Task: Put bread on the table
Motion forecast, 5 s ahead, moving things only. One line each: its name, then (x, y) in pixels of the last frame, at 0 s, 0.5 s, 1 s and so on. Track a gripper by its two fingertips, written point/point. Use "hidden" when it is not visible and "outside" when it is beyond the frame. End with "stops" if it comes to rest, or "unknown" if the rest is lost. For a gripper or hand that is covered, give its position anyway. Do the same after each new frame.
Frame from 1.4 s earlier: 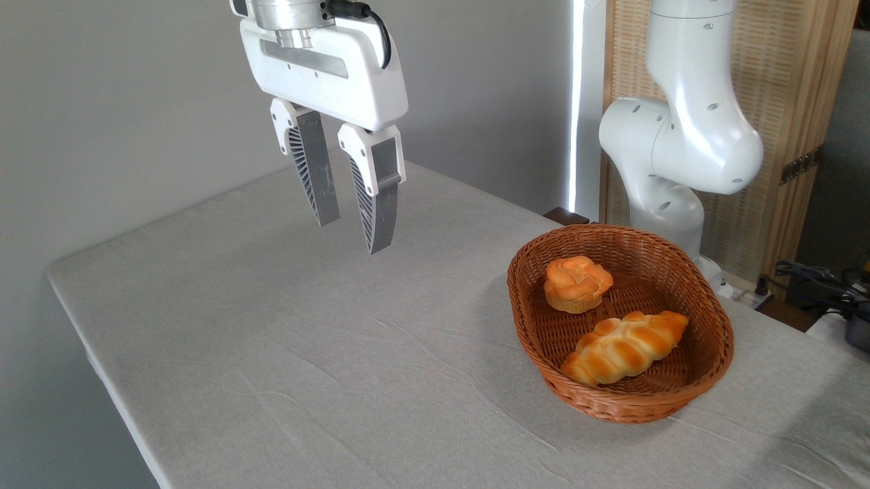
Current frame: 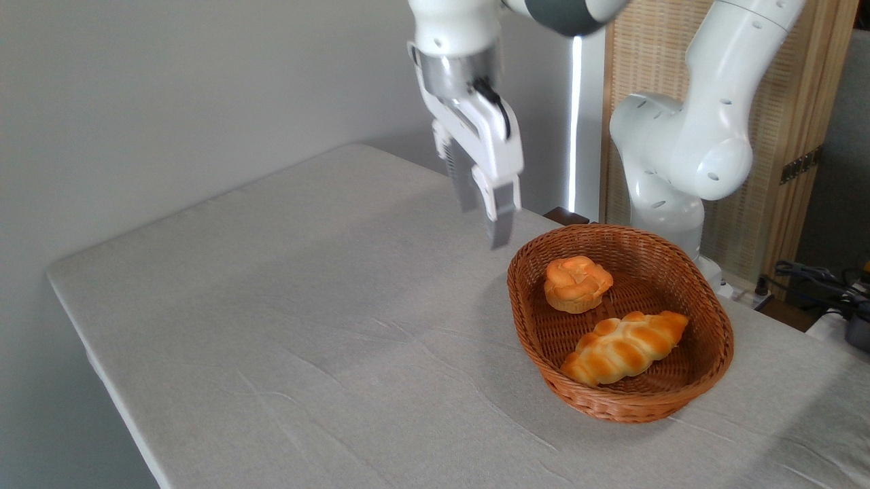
round orange muffin bread: (578, 284) (578, 284) (578, 284) (577, 283) (576, 277) (519, 246) (348, 236) (290, 284) (288, 307) stops
robot gripper: (469, 211)/(499, 246) (518, 233)/(543, 272) (567, 255)/(587, 299) (570, 268)/(584, 298) (573, 269)/(582, 291) (517, 237)/(522, 258) (351, 224)/(345, 244) (291, 272)/(288, 291) (284, 269)/(283, 299) (309, 227)/(334, 255) (321, 235)/(367, 264)

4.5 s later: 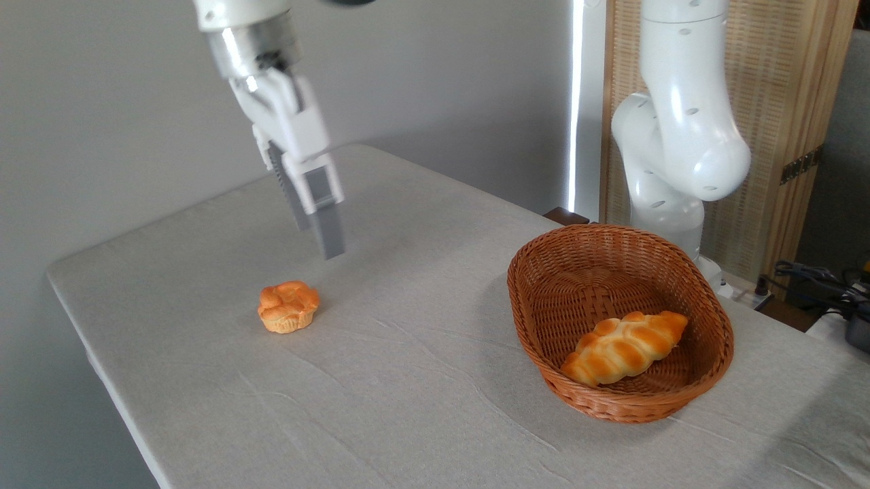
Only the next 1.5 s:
robot gripper: (309, 227)/(334, 255) (321, 235)/(367, 264) stops

